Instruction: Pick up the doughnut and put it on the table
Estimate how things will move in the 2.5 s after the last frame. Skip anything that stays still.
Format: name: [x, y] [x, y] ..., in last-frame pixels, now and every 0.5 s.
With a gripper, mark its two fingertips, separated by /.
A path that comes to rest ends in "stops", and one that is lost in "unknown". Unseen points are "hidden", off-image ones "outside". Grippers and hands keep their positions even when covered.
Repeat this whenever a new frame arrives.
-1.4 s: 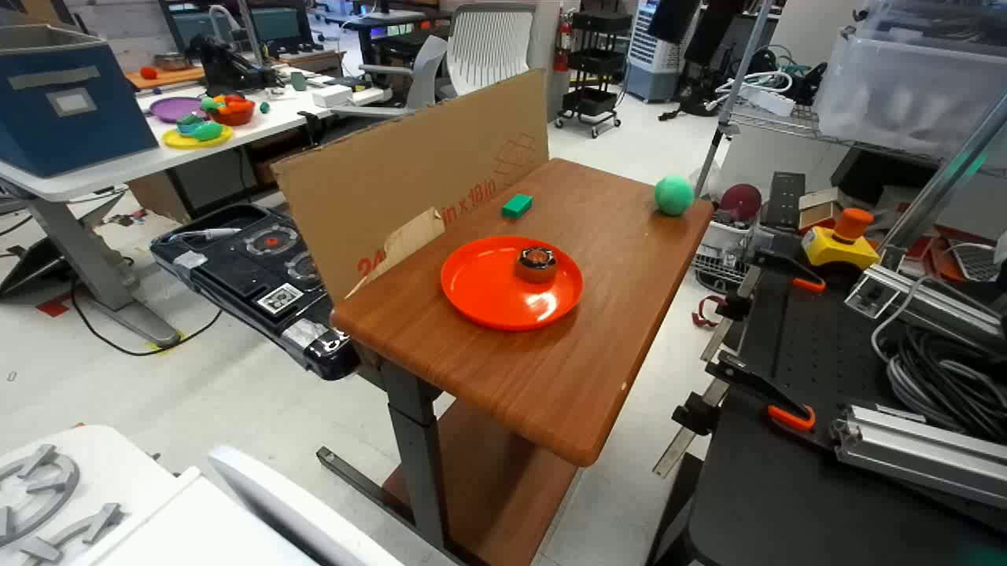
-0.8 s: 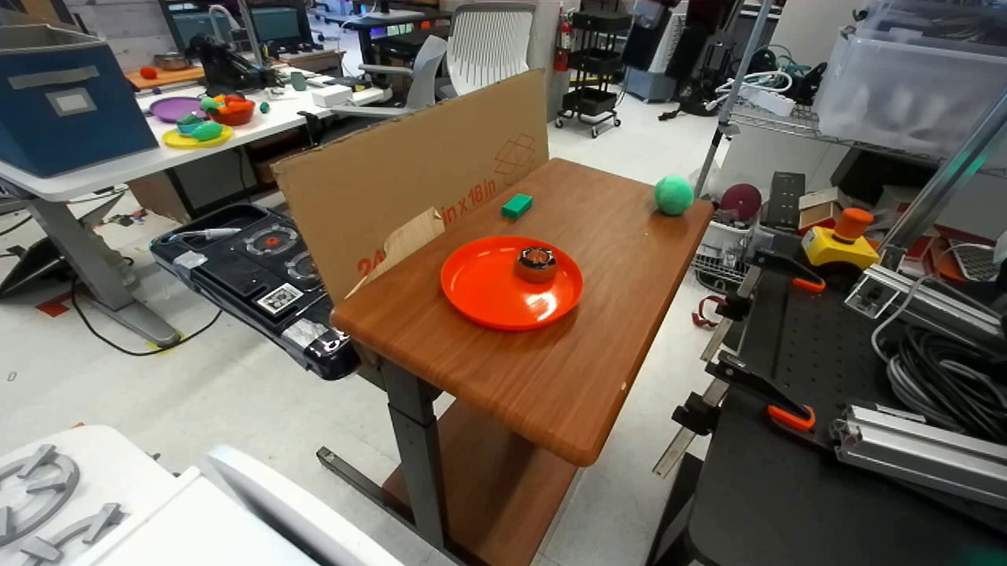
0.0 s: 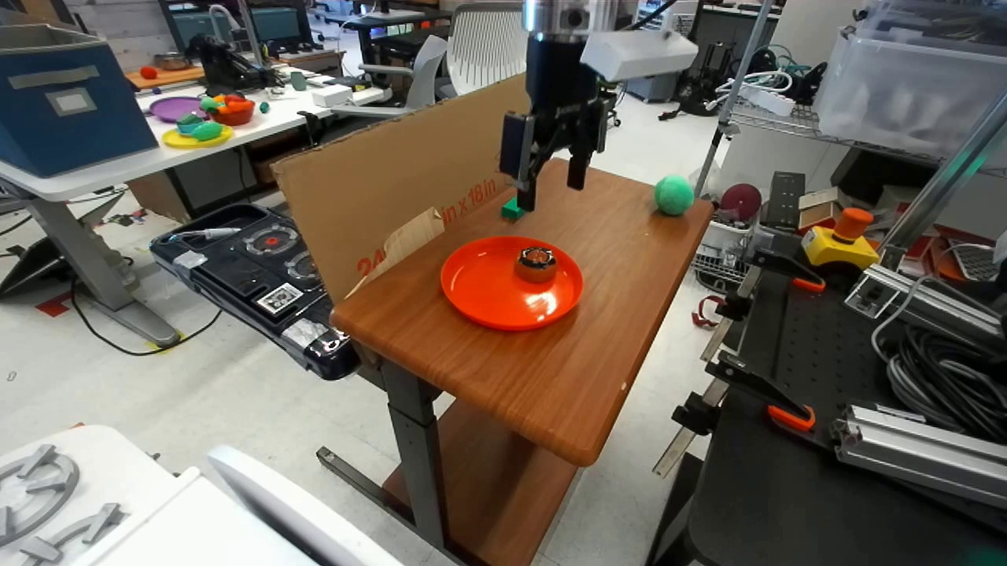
chocolate doughnut: [537, 264] [537, 264] [537, 264] [537, 264] [549, 230] [589, 198]
robot gripper: [526, 209]/[576, 187] [526, 235]/[568, 212] [526, 261]/[560, 237] [526, 282]/[554, 256] [539, 247]/[566, 222] [578, 212]/[604, 192]

